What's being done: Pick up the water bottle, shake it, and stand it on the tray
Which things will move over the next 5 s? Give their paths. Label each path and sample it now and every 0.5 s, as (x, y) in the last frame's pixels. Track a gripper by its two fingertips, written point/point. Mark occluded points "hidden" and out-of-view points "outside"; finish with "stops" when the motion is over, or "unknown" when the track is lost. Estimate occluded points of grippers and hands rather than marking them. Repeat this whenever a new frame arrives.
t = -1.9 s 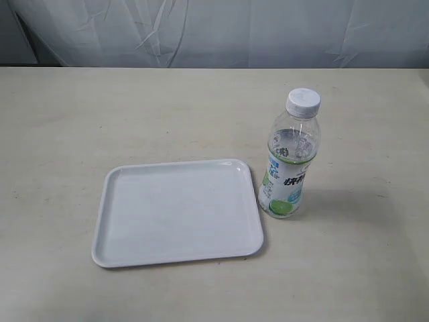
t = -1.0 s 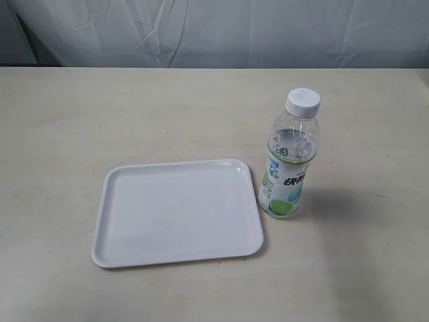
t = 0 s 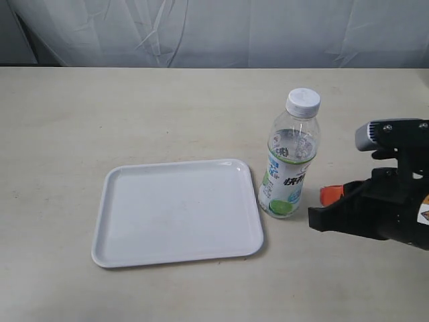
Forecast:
clear water bottle with white cap: (290, 157) (290, 157) (289, 157) (289, 156) (289, 156) (289, 156) (290, 152) (286, 145) (260, 121) (274, 92) (259, 138)
robot's right gripper: (322, 194)/(327, 193) (280, 189)/(335, 177) (267, 183)/(307, 168) (264, 182)/(302, 169) (265, 178)/(303, 167) (261, 174)/(315, 161) (253, 164)/(301, 153) (263, 166)/(296, 159) (253, 137)/(290, 123) (234, 124)/(274, 107) (224, 145)/(262, 130)

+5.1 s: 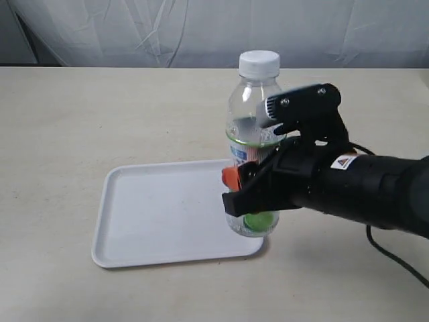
clear water bottle with white cap: (255, 147) (259, 87) (293, 92) (287, 100) (253, 114) (213, 129) (173, 144) (170, 145) (175, 144) (177, 142) (178, 142)
robot's right gripper: (224, 172)/(261, 155) (224, 164)/(262, 147) (269, 105)/(312, 98) (260, 121)/(300, 105) (202, 141)/(237, 124) (141, 148)/(172, 128) (144, 170)/(170, 147) (152, 167)/(180, 148) (160, 179)/(192, 157) (175, 203)/(213, 175) (219, 202)/(221, 201)

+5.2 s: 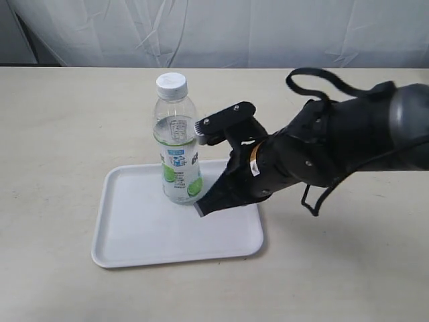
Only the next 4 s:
robot's right gripper: (228, 189)/(228, 189) (297, 160)/(298, 160) (339, 173)/(340, 173) (346, 137)/(347, 136) outside outside stops

